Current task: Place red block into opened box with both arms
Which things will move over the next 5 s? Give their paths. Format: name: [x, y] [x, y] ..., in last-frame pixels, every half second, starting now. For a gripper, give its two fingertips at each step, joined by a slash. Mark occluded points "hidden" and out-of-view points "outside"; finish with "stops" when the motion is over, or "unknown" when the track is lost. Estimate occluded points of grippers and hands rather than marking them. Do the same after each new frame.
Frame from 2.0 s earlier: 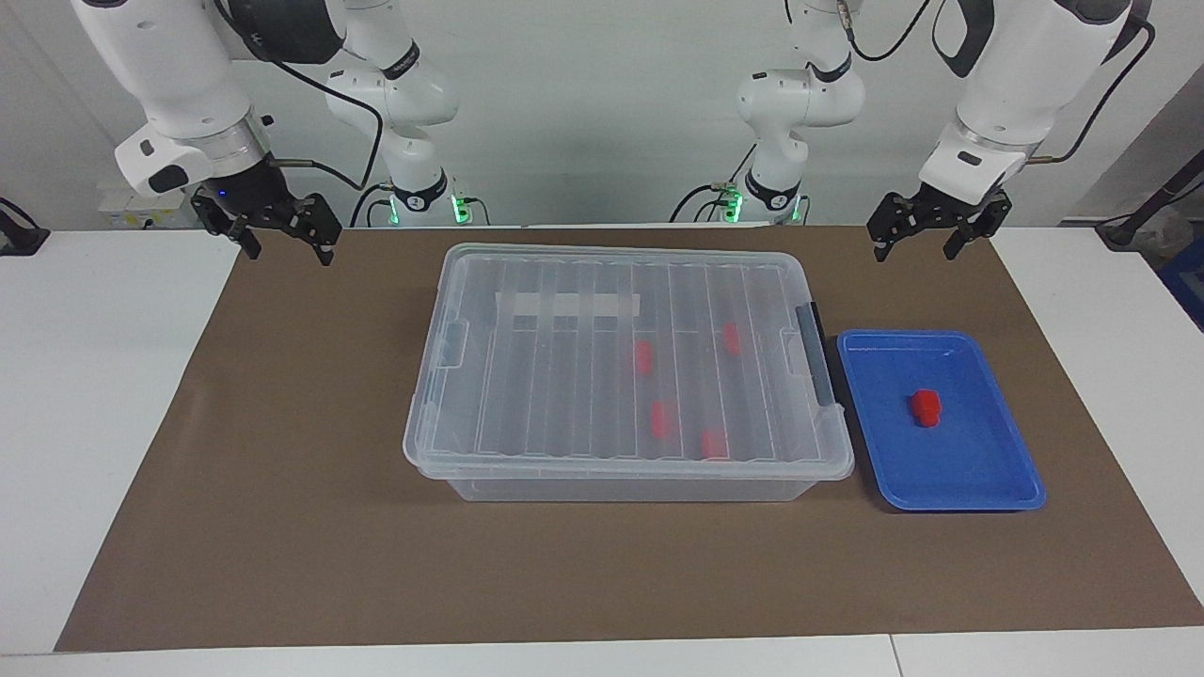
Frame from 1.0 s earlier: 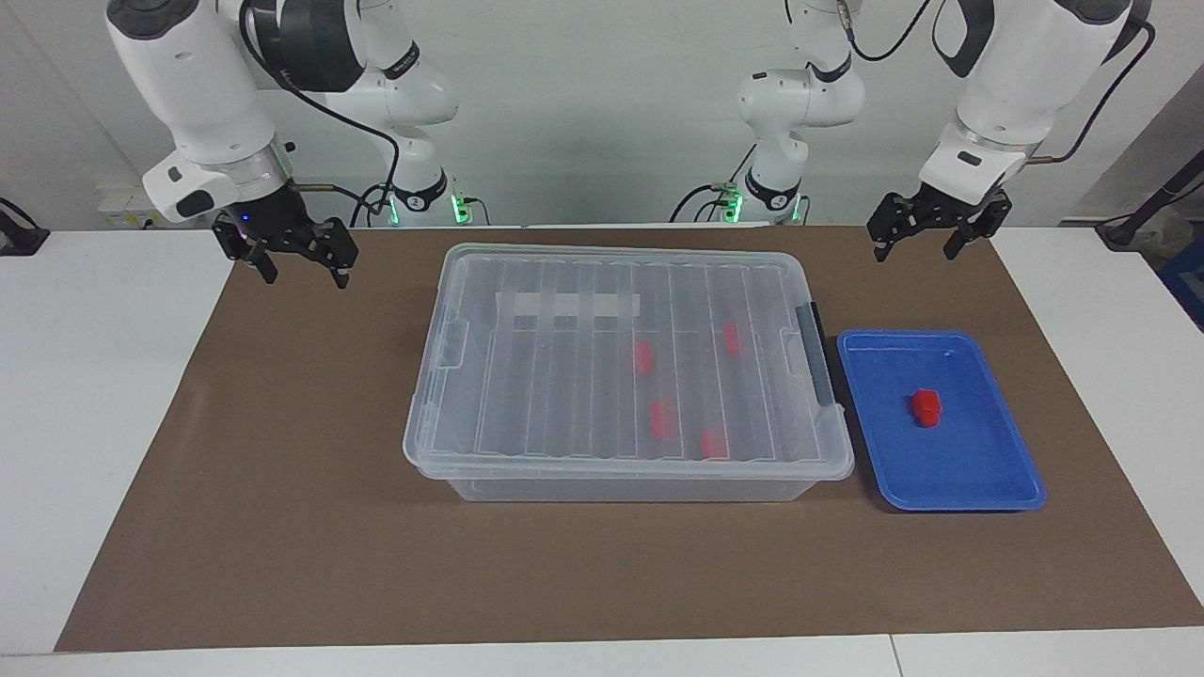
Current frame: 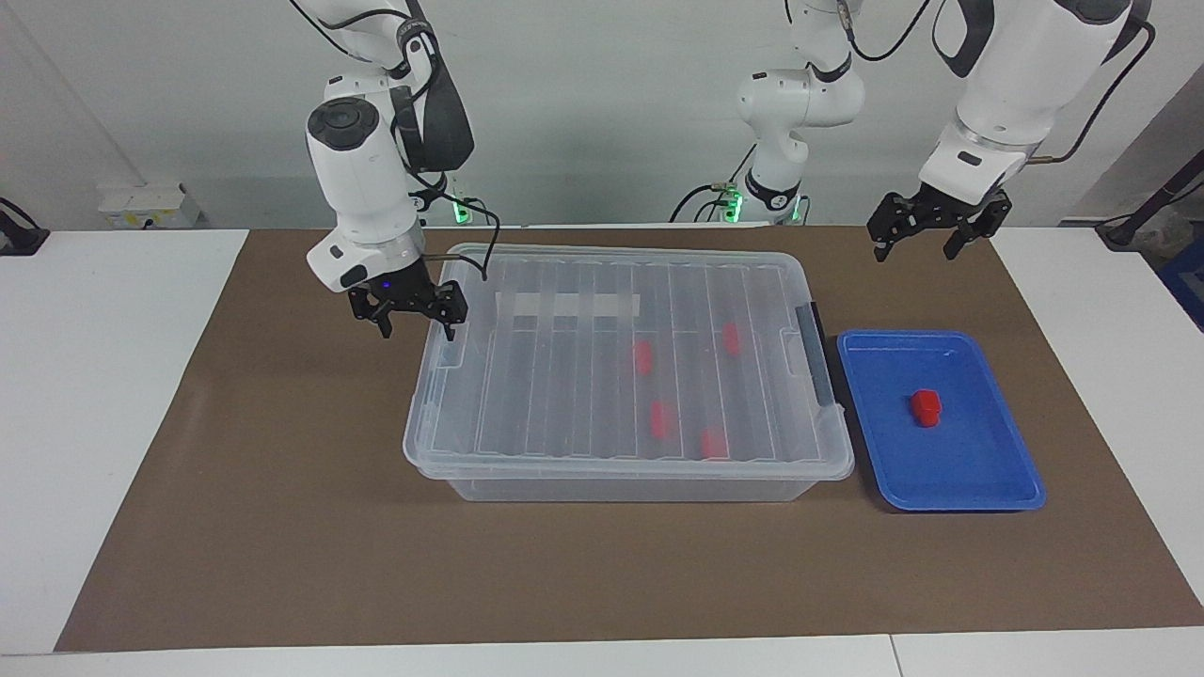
clear plastic box lid: [626, 355] [621, 355] [571, 354] [524, 353] [489, 352] [475, 352] stops
robot's right gripper: [390, 334]/[448, 336] [381, 330]/[438, 331] [336, 335]/[395, 334] [278, 338]/[338, 333] [245, 335]/[305, 330] [237, 334]/[297, 329] [230, 333]/[291, 329] [228, 323]/[291, 319] [263, 301]/[328, 307] [241, 283]/[310, 293] [239, 245]/[304, 258]

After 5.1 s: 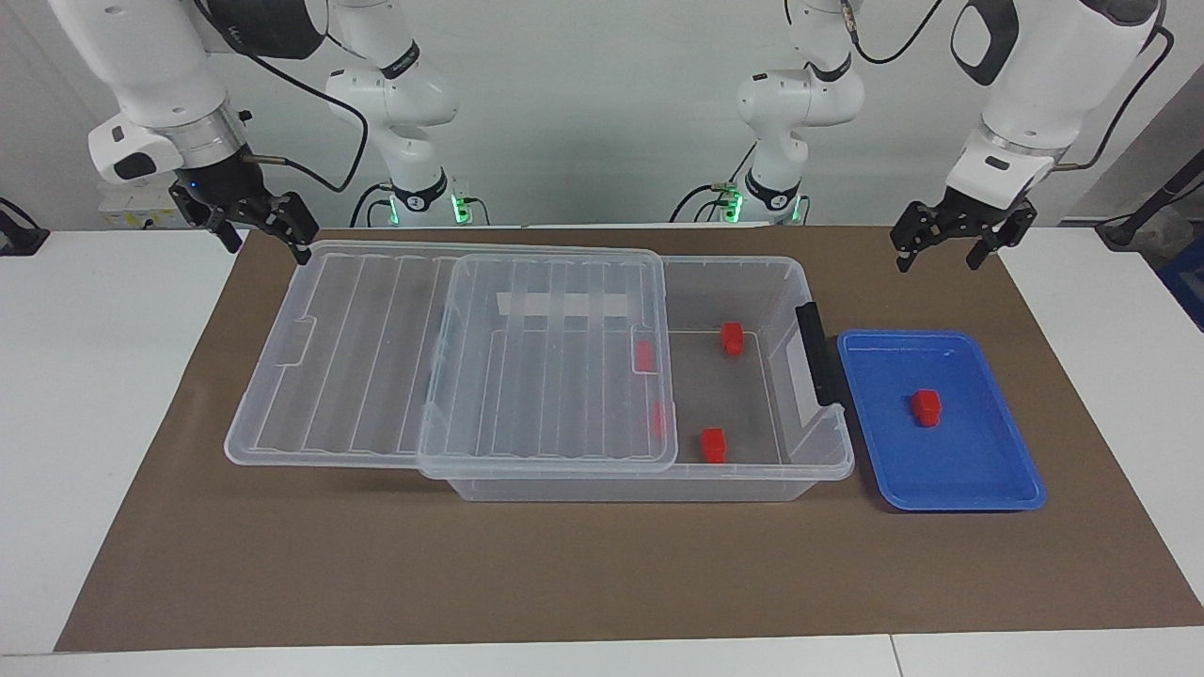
red block: [926, 406] [926, 406] [926, 406] [926, 406] [926, 406] [926, 406] [932, 405] [951, 376] [920, 348] [833, 349] [773, 368]
robot's left gripper: [906, 265]/[971, 262] [936, 300]/[999, 301] [933, 369]/[994, 374] [927, 391]/[983, 397] [911, 403]/[964, 405] [911, 406]/[949, 407] [919, 406]/[937, 406] [950, 368]/[971, 368] [903, 344]/[923, 340] [811, 344]/[831, 339] [737, 376]/[756, 372]
robot's right gripper: [238, 247]/[303, 259] [241, 249]/[306, 259] [238, 251]/[304, 261] [238, 250]/[304, 261] [239, 250]/[304, 261] [239, 250]/[305, 261] [239, 250]/[305, 261] [239, 250]/[304, 261] [238, 250]/[302, 261] [236, 280]/[257, 285] [236, 314]/[237, 314]

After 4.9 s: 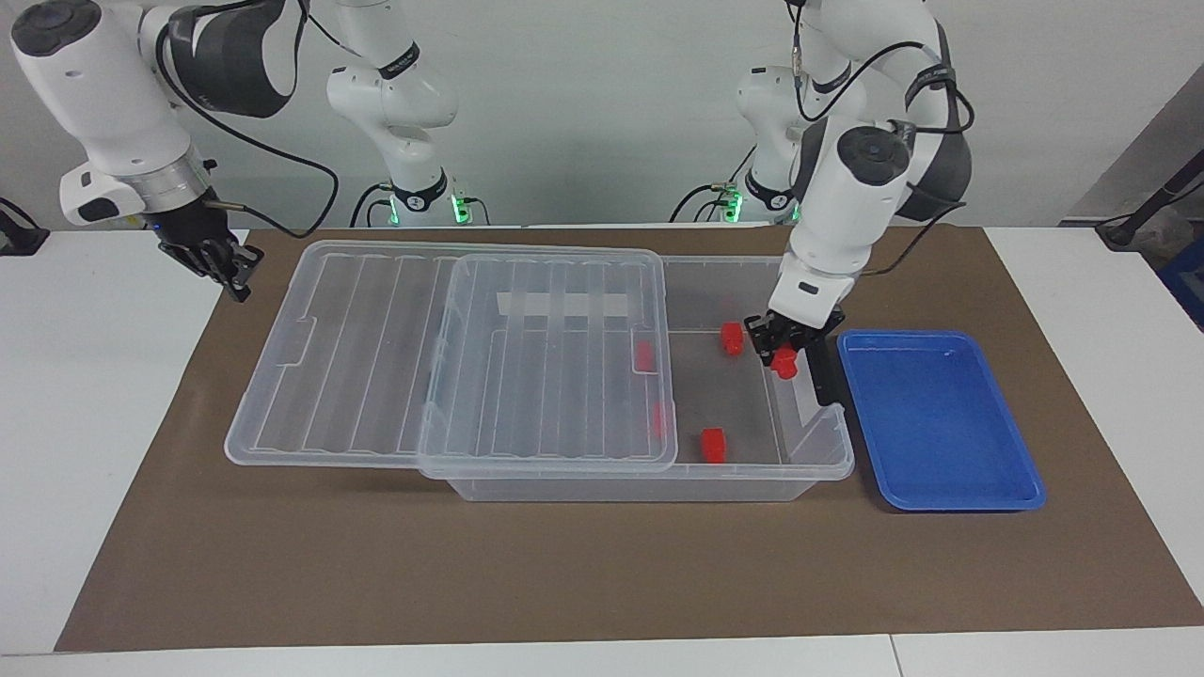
clear plastic box lid: [468, 352] [468, 352] [468, 352] [468, 352] [468, 352] [468, 352] [472, 352] [486, 352] [547, 354] [585, 354] [625, 356]
red block: [785, 361] [745, 385] [731, 398] stops
robot's left gripper: [746, 370]/[765, 366] [732, 388]/[750, 383] [715, 403]/[731, 396] [715, 403]/[731, 397] [715, 401]/[731, 396] [704, 401]/[744, 390] [722, 391]/[770, 374] [797, 330]/[850, 311] [926, 240]/[987, 228] [959, 227]/[1022, 221] [943, 227]/[1008, 223]
robot's right gripper: [235, 307]/[235, 307] [232, 326]/[232, 327] [231, 331]/[231, 331] [237, 331]/[237, 331] [247, 337]/[247, 337] [248, 340]/[249, 340] [264, 346]/[264, 346] [288, 350]/[288, 350] [338, 352]/[338, 352] [388, 353]/[388, 353] [418, 349]/[419, 349]

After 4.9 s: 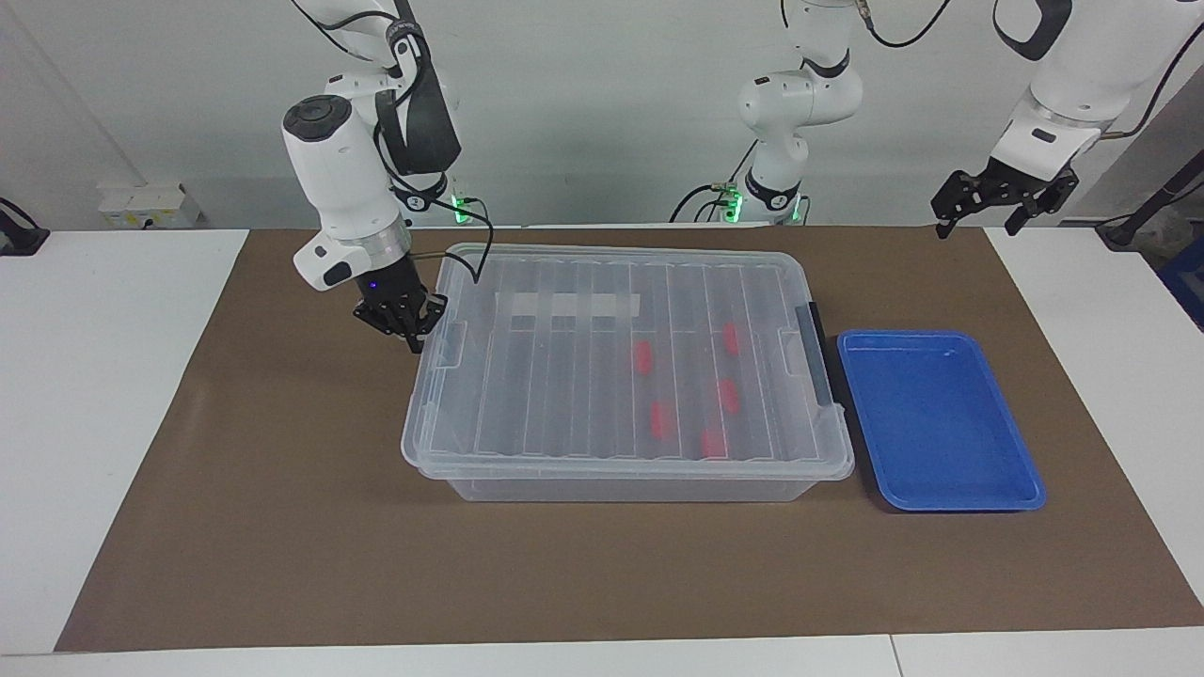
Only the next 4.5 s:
robot's left gripper: [947, 232]/[1012, 227] [933, 219]/[996, 213] [932, 230]/[994, 222] [942, 236]/[1004, 228] [944, 238]/[1007, 230] [947, 239]/[1009, 230] [945, 239]/[1007, 230] [941, 239]/[1003, 230] [934, 239]/[997, 231] [920, 239]/[984, 233]
robot's right gripper: [417, 349]/[418, 349] [423, 350]/[424, 350] [411, 352]/[412, 352] [348, 334]/[377, 337] [272, 289]/[329, 298] [237, 262]/[298, 274] [253, 258]/[317, 269] [259, 254]/[324, 265] stops

